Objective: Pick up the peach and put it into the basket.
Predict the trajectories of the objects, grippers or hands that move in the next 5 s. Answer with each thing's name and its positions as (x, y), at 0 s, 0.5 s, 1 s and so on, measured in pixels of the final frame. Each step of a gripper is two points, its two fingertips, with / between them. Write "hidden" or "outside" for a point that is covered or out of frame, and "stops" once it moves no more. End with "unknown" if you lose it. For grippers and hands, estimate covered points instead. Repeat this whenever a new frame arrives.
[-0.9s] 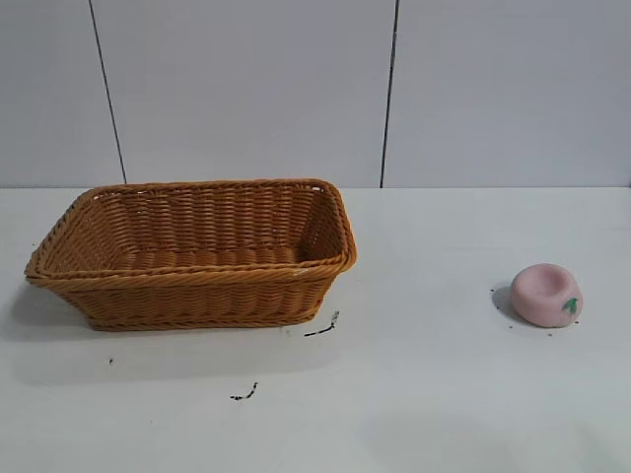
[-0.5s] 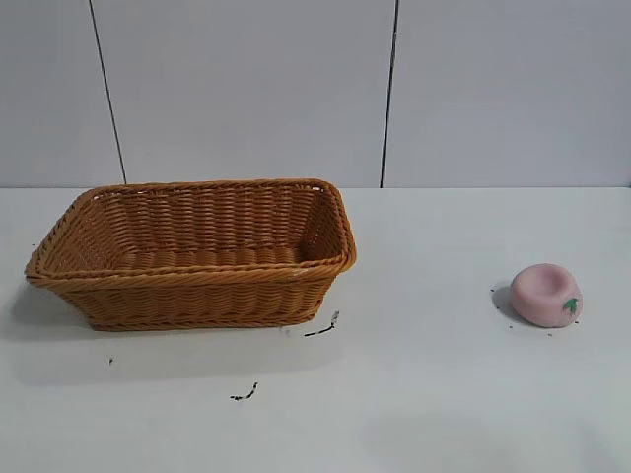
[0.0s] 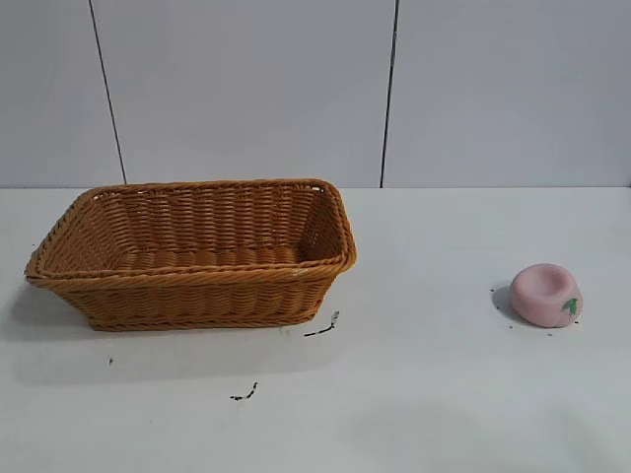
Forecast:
pink peach: (546, 295) (546, 295) (546, 295) (546, 295) (546, 295) (543, 282) (449, 190) (355, 99) (284, 107) (238, 223) (226, 257)
black gripper: outside outside (564, 159)/(629, 161) (511, 265)/(600, 266) (499, 301)/(586, 302) (530, 285)/(554, 272) (435, 194)/(460, 181) (340, 103)/(365, 89) (270, 112)/(293, 98) (225, 229)/(245, 217) (184, 221)/(268, 200)

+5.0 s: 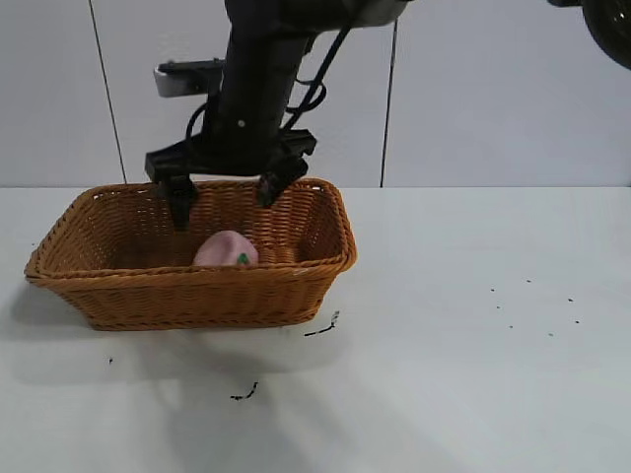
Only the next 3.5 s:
black gripper: (180, 230)/(265, 207) (220, 125)/(306, 116) (411, 106)/(491, 105) (476, 67)/(564, 70) (509, 43)/(602, 48) outside outside outside

